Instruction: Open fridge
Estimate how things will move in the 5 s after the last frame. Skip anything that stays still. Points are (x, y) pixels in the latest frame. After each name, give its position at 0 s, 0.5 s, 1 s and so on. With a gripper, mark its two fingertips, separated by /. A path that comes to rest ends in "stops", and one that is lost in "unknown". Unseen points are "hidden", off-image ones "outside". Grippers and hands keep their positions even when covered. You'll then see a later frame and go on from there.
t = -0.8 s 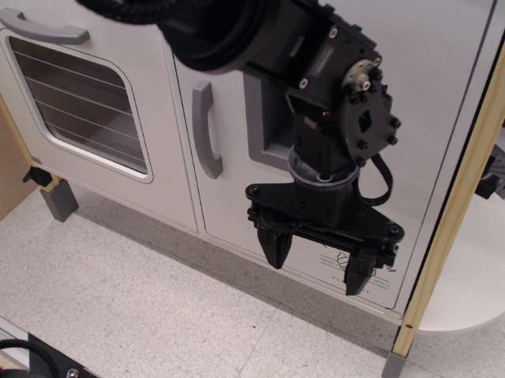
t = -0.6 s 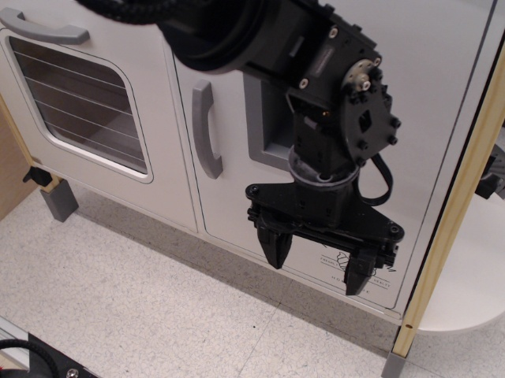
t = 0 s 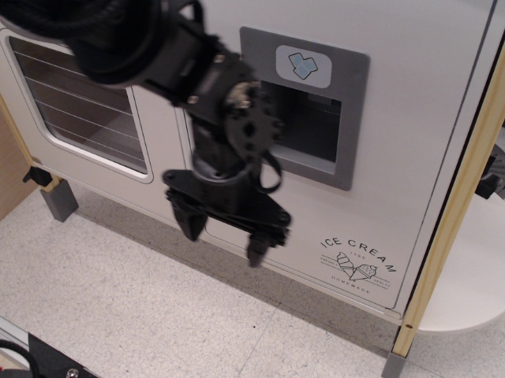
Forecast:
white toy fridge door: (316, 126) (316, 126) (316, 126) (316, 126) (312, 128) (302, 134) (291, 141) (288, 144) (288, 143) (287, 147) (286, 154)
black robot gripper: (193, 240)/(253, 266) (155, 173)/(206, 193) (170, 144)/(217, 164) (183, 132)/(217, 146) (185, 138)/(206, 146) (169, 163)/(189, 170) (118, 206)/(152, 221) (45, 222)/(95, 242) (21, 183)/(78, 187) (56, 176)/(113, 177) (83, 187)/(136, 189)

